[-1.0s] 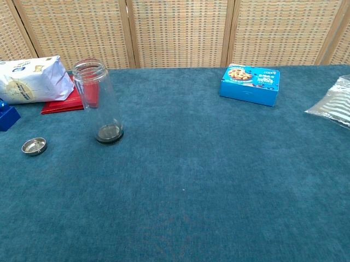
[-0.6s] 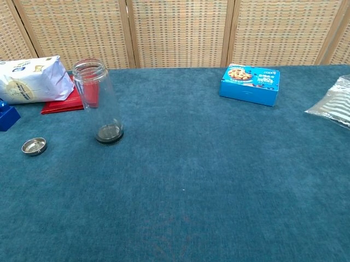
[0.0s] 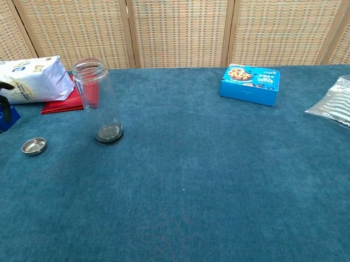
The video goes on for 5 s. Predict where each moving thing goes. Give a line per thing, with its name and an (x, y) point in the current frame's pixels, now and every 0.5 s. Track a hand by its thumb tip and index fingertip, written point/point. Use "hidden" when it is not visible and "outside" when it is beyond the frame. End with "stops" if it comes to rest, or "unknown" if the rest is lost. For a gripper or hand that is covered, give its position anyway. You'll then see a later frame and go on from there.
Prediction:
small round metal tea strainer: (34, 147) (34, 147) (34, 147) (34, 147) (34, 146) (31, 136) (36, 101) (70, 51) (86, 50) (88, 61) (89, 67)
left robot hand: (1, 132)/(8, 122) (17, 142)/(22, 136) (24, 144)/(28, 138) (28, 143)/(31, 139) (30, 142)/(32, 139) (27, 131)/(28, 129) (33, 94)/(34, 92) (67, 40)/(68, 37) (83, 39)/(83, 37) (87, 50)/(88, 49) (86, 54)/(93, 40)

